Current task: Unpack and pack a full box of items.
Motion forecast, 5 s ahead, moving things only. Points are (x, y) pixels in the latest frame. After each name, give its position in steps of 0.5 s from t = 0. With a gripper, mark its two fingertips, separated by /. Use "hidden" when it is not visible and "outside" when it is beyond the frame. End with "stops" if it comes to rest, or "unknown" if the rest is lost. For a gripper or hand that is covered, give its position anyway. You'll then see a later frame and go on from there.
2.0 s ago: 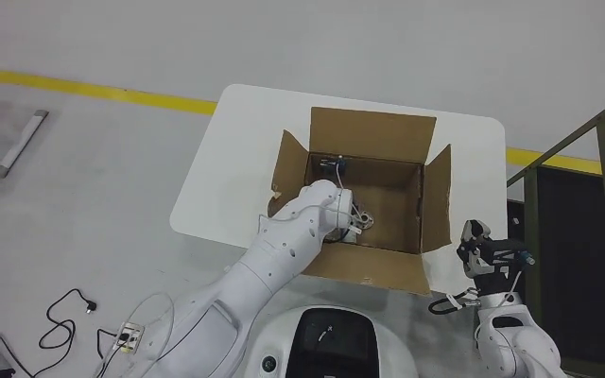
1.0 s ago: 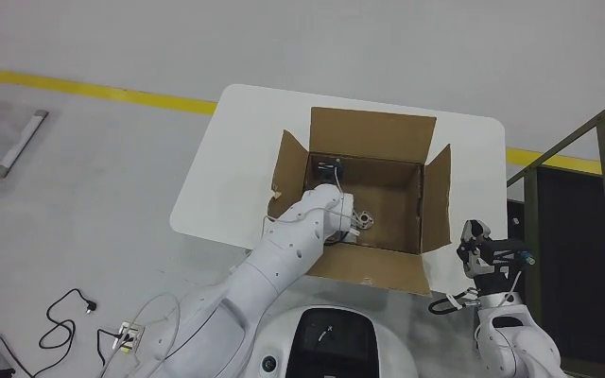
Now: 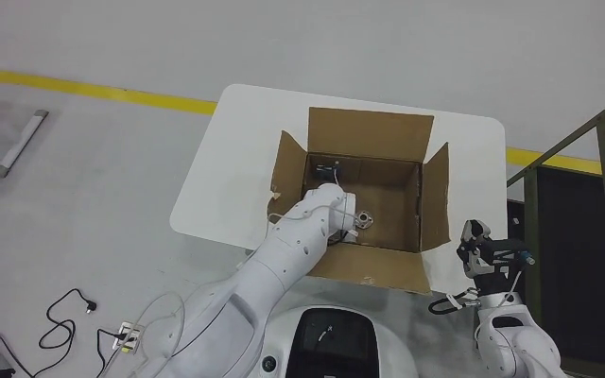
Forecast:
clear plastic bottle with blue label: hidden hidden hidden hidden hidden hidden hidden (348, 184) (340, 183) (332, 182) (329, 183)
robot's left gripper: (306, 208)/(354, 214) (309, 204)/(347, 209) (314, 208)/(341, 212) (305, 208)/(349, 215) (316, 211)/(337, 214) (328, 198)/(349, 201) (341, 173)/(365, 177) (337, 173)/(362, 179) (329, 172)/(354, 179) (322, 174)/(346, 184) (322, 174)/(346, 184)
robot's right gripper: (465, 220)/(466, 220) (465, 220)/(466, 220) (465, 220)/(466, 220) (465, 220)/(466, 220) (465, 220)/(466, 220) (465, 220)/(466, 220) (467, 222)/(469, 222) (442, 231)/(483, 228) (426, 242)/(482, 235) (417, 263)/(468, 248) (417, 266)/(463, 247)

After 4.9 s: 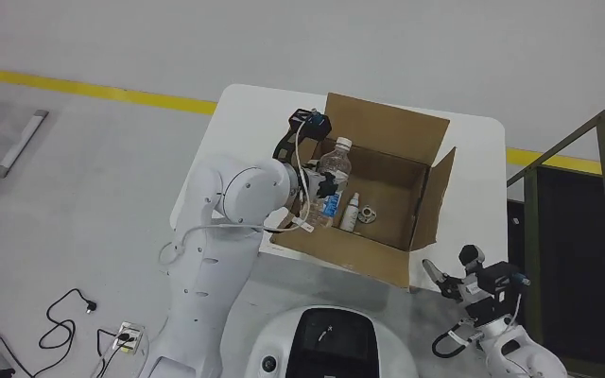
open cardboard box: (366, 191) (366, 191) (366, 191) (365, 192) (382, 197) (390, 198) (394, 197) (395, 195) (398, 193) (398, 191) (396, 187)
clear plastic bottle with blue label: (330, 183) (324, 183) (308, 178) (270, 163) (246, 167) (249, 170) (254, 179) (262, 196) (266, 204) (266, 208) (264, 211)
small white spray bottle: (351, 214) (351, 214) (351, 214) (352, 215) (366, 221) (372, 222) (374, 222) (375, 219) (378, 218) (379, 215) (378, 211)
round metal flange: (367, 215) (367, 215) (367, 215) (371, 214) (385, 218) (389, 219) (391, 219) (392, 217) (394, 216) (395, 214) (394, 211)
robot's left gripper: (322, 174)/(346, 184) (316, 173)/(340, 184) (301, 167)/(326, 177) (262, 153)/(288, 160) (236, 158)/(262, 163) (238, 160)/(264, 165) (245, 178)/(269, 184) (257, 194)/(279, 200) (259, 196)/(280, 203) (257, 197)/(276, 206) (256, 198)/(274, 207)
robot's right gripper: (419, 264)/(467, 247) (402, 259)/(448, 238) (399, 236)/(435, 227) (434, 220)/(435, 220) (462, 219)/(462, 219) (468, 219)/(469, 219) (484, 220)/(485, 220) (478, 217)/(478, 217) (478, 217)/(478, 217) (490, 214)/(491, 215) (475, 212)/(476, 213)

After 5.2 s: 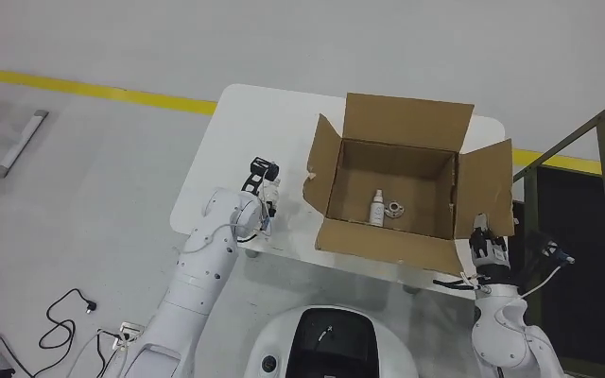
robot's left gripper: (256, 200)/(275, 209) (250, 206)/(269, 213) (257, 205)/(275, 211) (256, 210)/(275, 216) (251, 206)/(279, 215) (242, 199)/(286, 213) (223, 176)/(272, 191) (216, 143)/(272, 158) (214, 119)/(275, 135) (234, 101)/(298, 125) (266, 104)/(328, 140)
robot's right gripper: (479, 213)/(479, 213) (491, 213)/(491, 214) (484, 216)/(484, 217) (480, 216)/(480, 217) (480, 216)/(480, 217) (480, 215)/(480, 216) (481, 217)/(482, 218) (471, 221)/(471, 222) (468, 226)/(468, 227) (491, 216)/(515, 235) (563, 207)/outside

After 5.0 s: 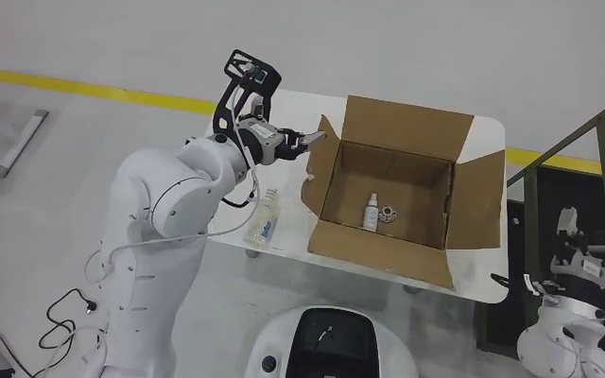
open cardboard box: (392, 191) (389, 194) (387, 197) (384, 200) (381, 203) (378, 207) stops
clear plastic bottle with blue label: (265, 218) (261, 222) (258, 225) (254, 228) (251, 232) (247, 235) (244, 238) (242, 234) (242, 234) hidden hidden
small white spray bottle: (372, 214) (369, 216) (366, 219) (364, 222) (361, 225) (359, 228) stops
round metal flange: (388, 214) (385, 215) (383, 217) (380, 219) (378, 221) stops
robot's left gripper: (266, 104)/(328, 140) (274, 106)/(335, 144) (274, 106)/(335, 144) (274, 106)/(335, 144) (274, 106)/(335, 144) (274, 106)/(335, 144) (274, 106)/(335, 144) (274, 106)/(335, 144) (275, 107)/(336, 145) (344, 139)/(394, 193) (350, 171)/(403, 207)
robot's right gripper: (563, 207)/outside (584, 216)/(585, 216) stops

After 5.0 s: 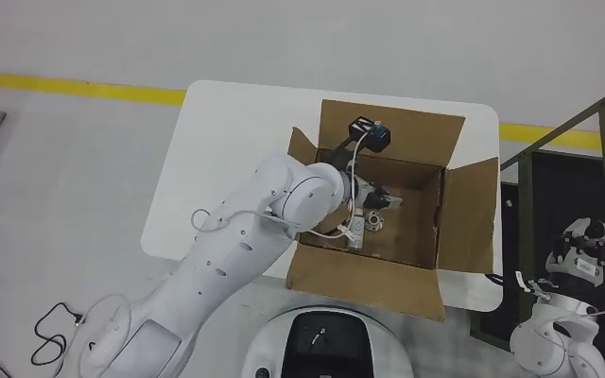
robot's left gripper: (350, 171)/(403, 207) (349, 172)/(403, 207) (360, 197)/(414, 227) (351, 211)/(403, 235) (352, 212)/(404, 236) (342, 221)/(393, 242) (345, 226)/(369, 234) (341, 222)/(374, 232) (338, 221)/(374, 232) (347, 223)/(365, 229) (354, 212)/(370, 218)

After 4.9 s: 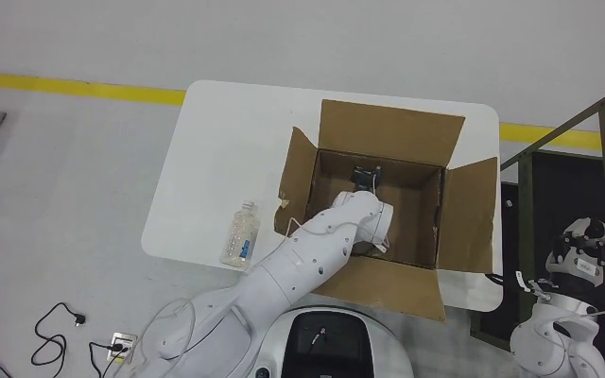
small white spray bottle: hidden (372, 190) (345, 179) (322, 170) (313, 170) (262, 148) (236, 182) (243, 208) (256, 228) (268, 238) (271, 249)
robot's left gripper: (351, 216)/(366, 221) (361, 191)/(378, 198) (347, 173)/(367, 182) (306, 168)/(327, 175) (302, 170)/(324, 177) (267, 151)/(290, 158) (215, 181)/(236, 185) (237, 221)/(255, 225) (252, 234)/(270, 238) (262, 237)/(278, 243) (265, 253)/(281, 258)

